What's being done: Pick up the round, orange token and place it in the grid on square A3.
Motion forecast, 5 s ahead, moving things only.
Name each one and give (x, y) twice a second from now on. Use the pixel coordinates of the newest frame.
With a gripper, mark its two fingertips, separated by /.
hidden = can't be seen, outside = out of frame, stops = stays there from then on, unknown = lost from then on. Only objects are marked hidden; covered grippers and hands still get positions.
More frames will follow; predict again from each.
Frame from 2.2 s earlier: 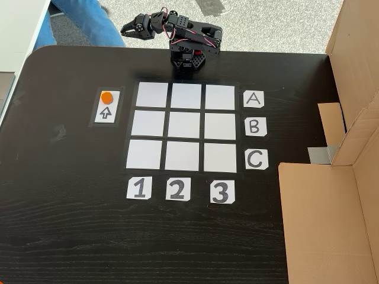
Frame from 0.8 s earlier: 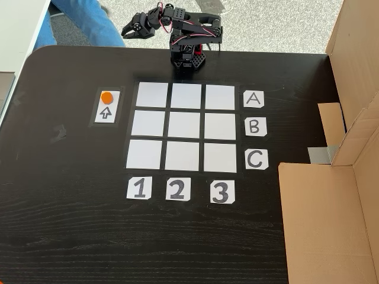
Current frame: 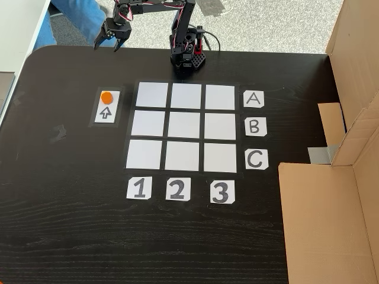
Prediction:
round orange token: (107, 98) (107, 98) (107, 98) (107, 98) (107, 98) (107, 97) (107, 96) (105, 92) (111, 87) (132, 82) (158, 81)
gripper: (113, 52)/(96, 50) (112, 64)/(97, 69) (112, 76)/(98, 85) (105, 80)/(92, 92) (107, 84)/(98, 98) (111, 90)/(104, 106) (110, 93)/(104, 106) (103, 94)/(102, 99) (108, 83)/(109, 89) (130, 82)/(134, 87) (169, 81)/(176, 83)

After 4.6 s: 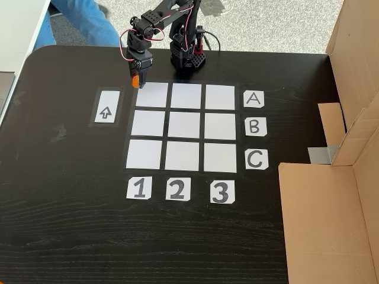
round orange token: (137, 81) (164, 81) (191, 81) (209, 82) (215, 86) stops
gripper: (136, 82)/(141, 87) (174, 81)/(182, 83) (197, 81)/(205, 80) (206, 87)/(214, 86) (211, 91)/(218, 89) (209, 91)/(219, 88) (208, 92)/(231, 89) (207, 92)/(233, 89) (169, 80)/(185, 81) (118, 39)/(118, 39) (112, 12)/(112, 12)

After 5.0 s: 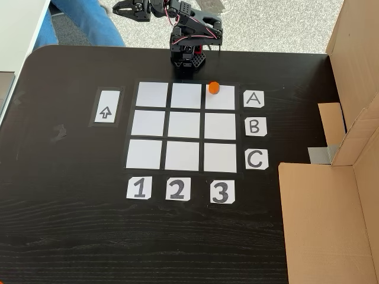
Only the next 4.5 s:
gripper: (112, 12)/(112, 12) (122, 29)/(122, 29) stops

